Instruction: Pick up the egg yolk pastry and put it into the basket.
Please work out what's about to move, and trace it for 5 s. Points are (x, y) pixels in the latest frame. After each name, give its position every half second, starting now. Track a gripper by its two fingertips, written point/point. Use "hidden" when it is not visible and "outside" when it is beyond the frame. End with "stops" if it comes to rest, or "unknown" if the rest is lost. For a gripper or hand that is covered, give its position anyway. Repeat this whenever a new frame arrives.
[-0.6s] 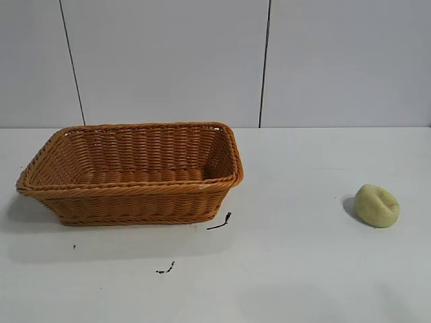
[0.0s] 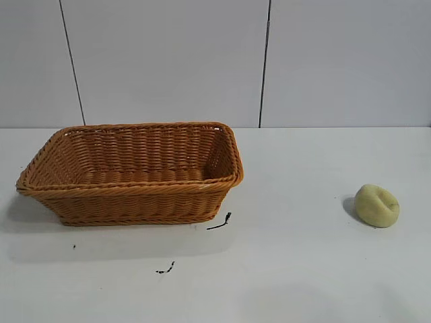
pale yellow egg yolk pastry: (376, 206) (376, 206) (376, 206) (376, 206) (376, 206) (376, 206) (376, 206) (380, 188) (386, 122) (360, 60) (285, 36)
black robot gripper: outside outside outside outside (350, 196)/(414, 190) (347, 210)/(408, 205) (359, 218)/(398, 213) (378, 200)/(396, 192) (383, 134)/(402, 125) (356, 71)/(376, 62) (281, 48)/(302, 36)

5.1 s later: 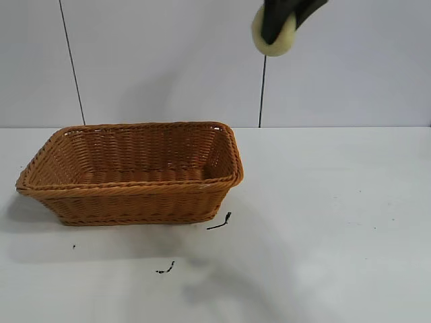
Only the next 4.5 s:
pale yellow egg yolk pastry: (273, 32) (197, 106) (151, 158) (150, 176) stops
black robot gripper: (269, 44)/(290, 32) (195, 119)/(211, 108) (142, 161)/(167, 148) (125, 151)/(178, 133) (189, 100)/(239, 89) (303, 85)/(352, 82) (349, 59)/(407, 57) outside outside outside

